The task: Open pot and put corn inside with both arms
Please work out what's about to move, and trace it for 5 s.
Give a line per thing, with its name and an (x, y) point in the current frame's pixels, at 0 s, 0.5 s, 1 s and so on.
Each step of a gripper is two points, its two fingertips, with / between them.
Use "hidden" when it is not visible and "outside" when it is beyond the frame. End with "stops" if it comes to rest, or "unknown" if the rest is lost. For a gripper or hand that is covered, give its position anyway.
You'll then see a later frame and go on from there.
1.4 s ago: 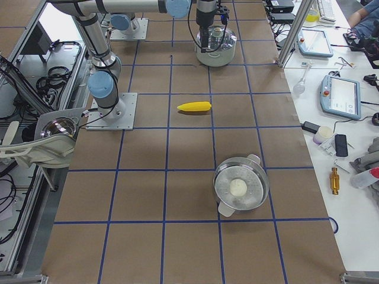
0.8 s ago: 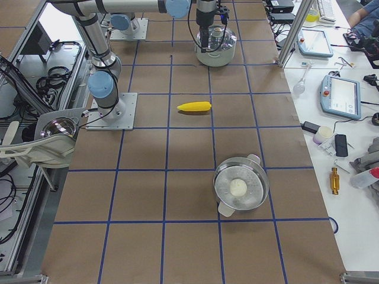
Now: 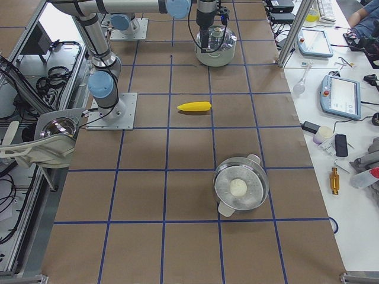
yellow corn cob: (194, 106) (194, 106) (194, 106) (194, 106) (194, 106) (195, 106) (196, 106) (197, 105) (204, 82) (213, 52) (219, 33)
left gripper: (204, 53)/(204, 48) (204, 53)/(204, 48) (206, 61)/(206, 56) (209, 70)/(209, 64) (208, 90)/(208, 83) (205, 107)/(205, 101) (204, 108)/(204, 102) (203, 109)/(203, 103) (210, 86)/(210, 80) (218, 56)/(218, 51) (224, 36)/(224, 32)

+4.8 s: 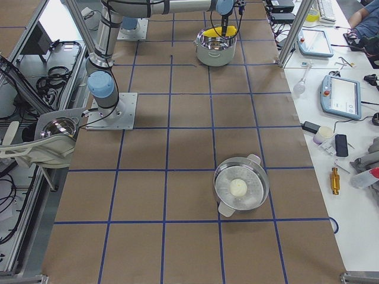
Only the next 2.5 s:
yellow corn cob: (220, 31) (218, 37) (217, 43) stops
left gripper: (224, 35)/(224, 31) (224, 37)/(224, 33) (224, 38)/(224, 34) (224, 40)/(224, 35) (220, 45)/(220, 40) (211, 54)/(211, 50)

